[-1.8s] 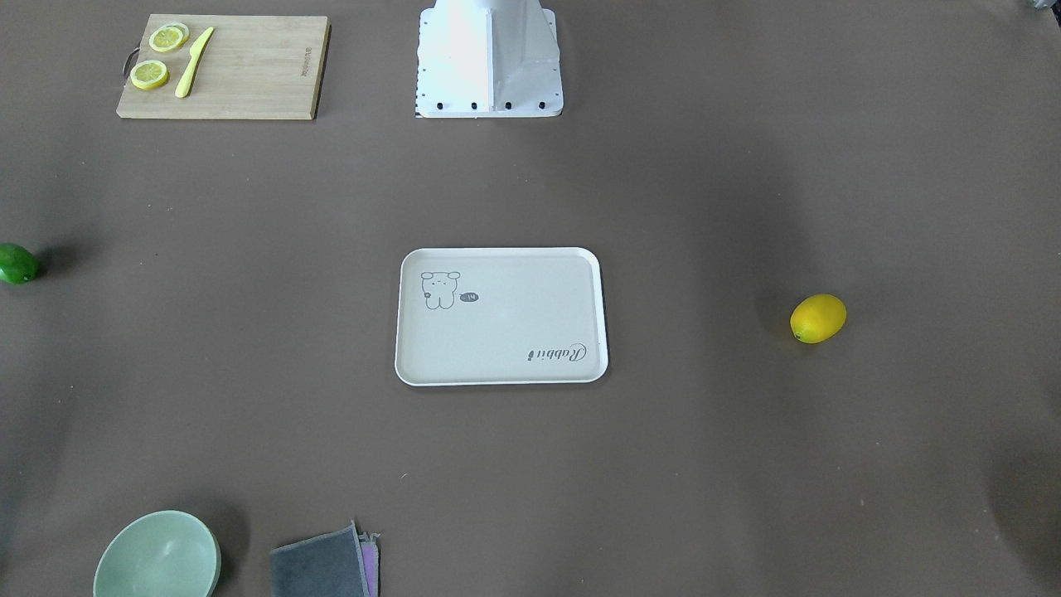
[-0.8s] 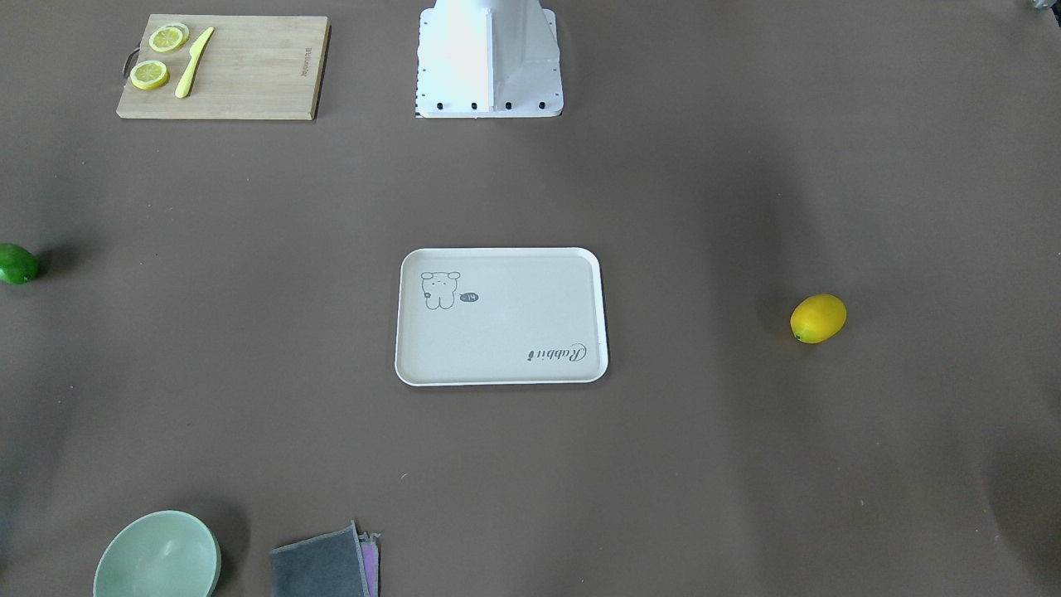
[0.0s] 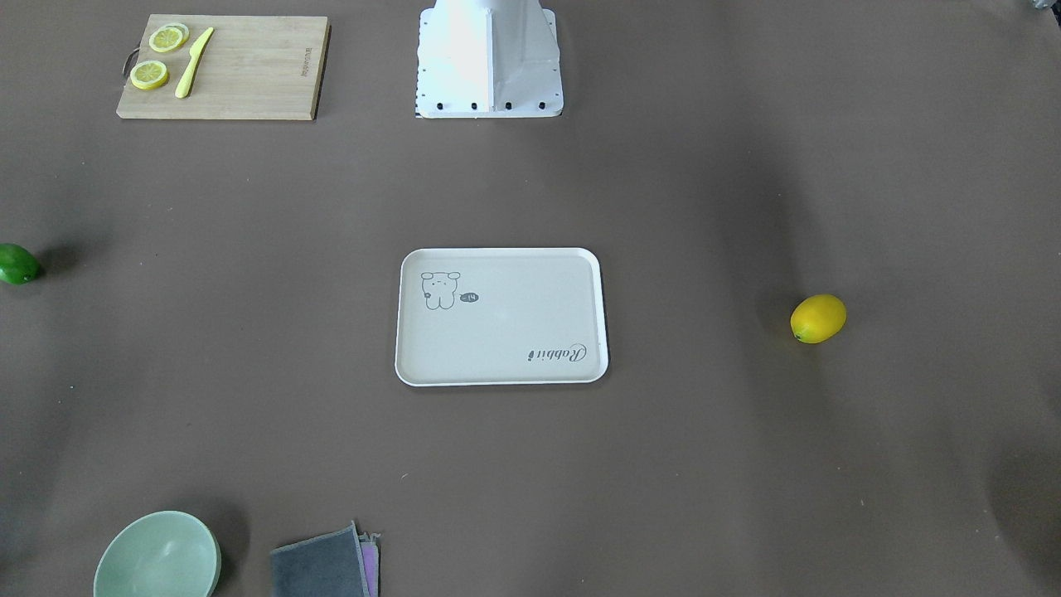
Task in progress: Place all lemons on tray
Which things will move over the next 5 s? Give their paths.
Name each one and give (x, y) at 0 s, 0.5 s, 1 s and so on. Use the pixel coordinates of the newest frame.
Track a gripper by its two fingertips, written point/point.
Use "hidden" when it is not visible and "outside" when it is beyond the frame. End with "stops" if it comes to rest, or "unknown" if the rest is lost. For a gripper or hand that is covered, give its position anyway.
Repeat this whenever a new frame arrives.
yellow lemon: (817, 318) (817, 318) (817, 318) (817, 318) (817, 318) (817, 318) (813, 317) (799, 311) (756, 304) (662, 296) (574, 293)
robot's left gripper: outside (1018, 310)/(957, 289) (913, 332)/(855, 302) (870, 341)/(813, 309) (857, 337)/(804, 302) (850, 334)/(799, 299) (846, 338)/(798, 304) (825, 329)/(791, 303) (779, 314)/(746, 293) (673, 299)/(638, 284) (595, 286)/(558, 276)
robot's right gripper: outside (14, 281)/outside (41, 279)/outside (49, 277)/outside (54, 277)/outside (57, 277)/outside stops

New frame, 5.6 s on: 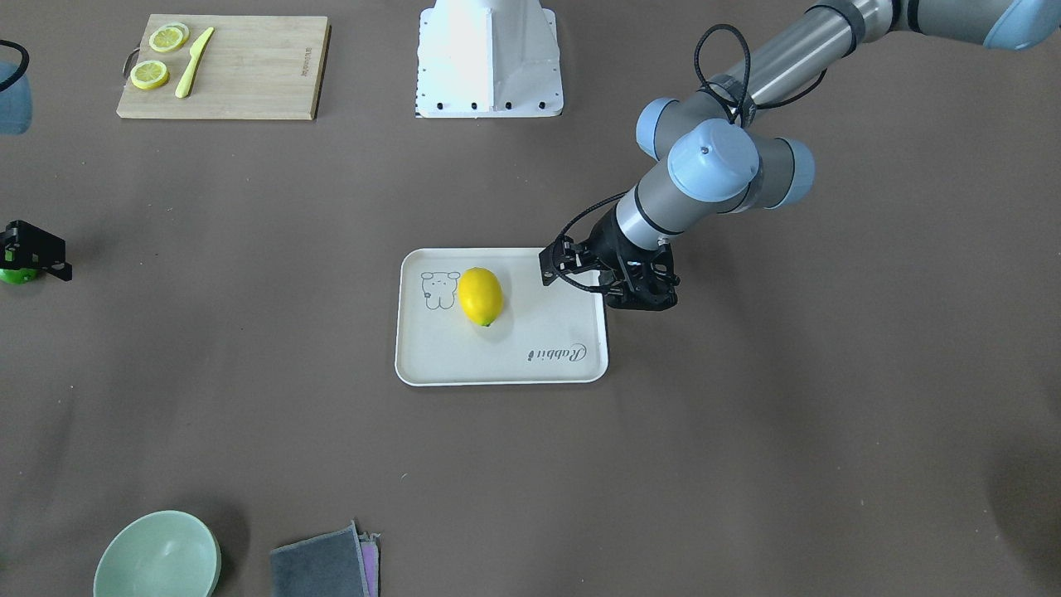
yellow lemon: (479, 297) (423, 295) (445, 296) (476, 296) (499, 297) (513, 297) stops
robot's left gripper: (600, 285)/(548, 280) (728, 334)/(674, 328) (919, 356)/(858, 341) outside/(1001, 315) outside/(1018, 302) stops
robot's right gripper: (66, 275)/outside (65, 275)/outside (57, 275)/outside (25, 261)/outside (66, 260)/outside (103, 258)/(36, 287) (46, 241)/outside (20, 234)/outside (15, 236)/outside (20, 238)/outside (33, 239)/outside

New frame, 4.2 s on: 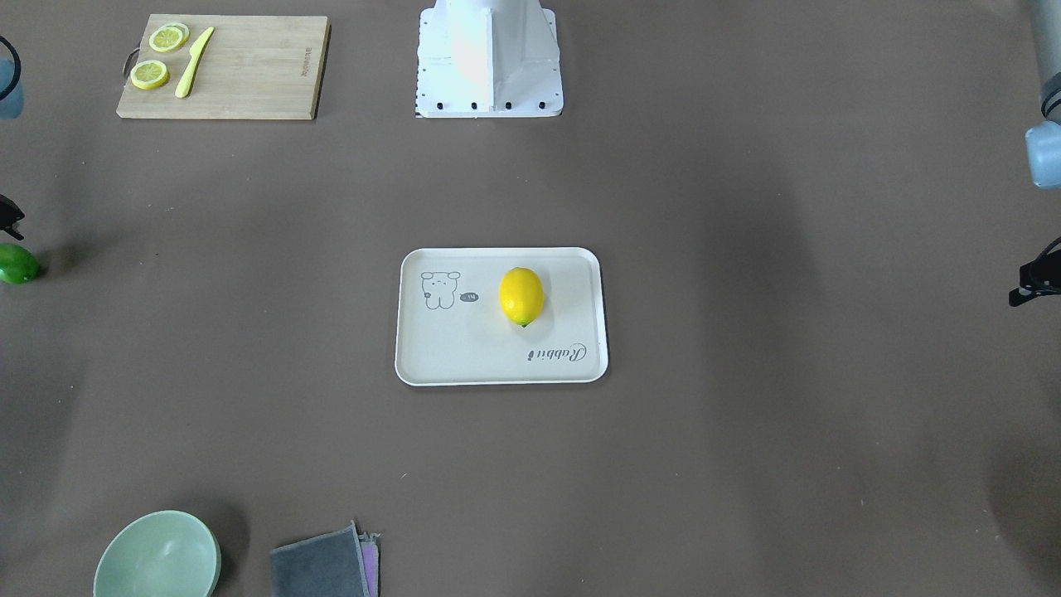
green lime: (15, 264) (15, 264) (15, 264) (27, 267) (107, 263) (211, 256) (315, 249) (418, 268) (432, 275) stops
robot's left gripper: outside/(1014, 301) outside/(1014, 302) outside/(1014, 302) outside/(1015, 302) outside/(1014, 304) outside/(1013, 303) outside/(1006, 300) outside/(1005, 300) outside/(1005, 299) outside/(1010, 301) outside
robot's right gripper: (15, 236)/outside (27, 238)/outside (33, 242)/outside (37, 260)/(6, 279) (62, 266)/(29, 285) (156, 266)/(120, 279) (335, 249)/(301, 256) (446, 271)/(414, 274) (460, 278)/(407, 281) (385, 308)/(322, 308) (123, 317)/(51, 325)

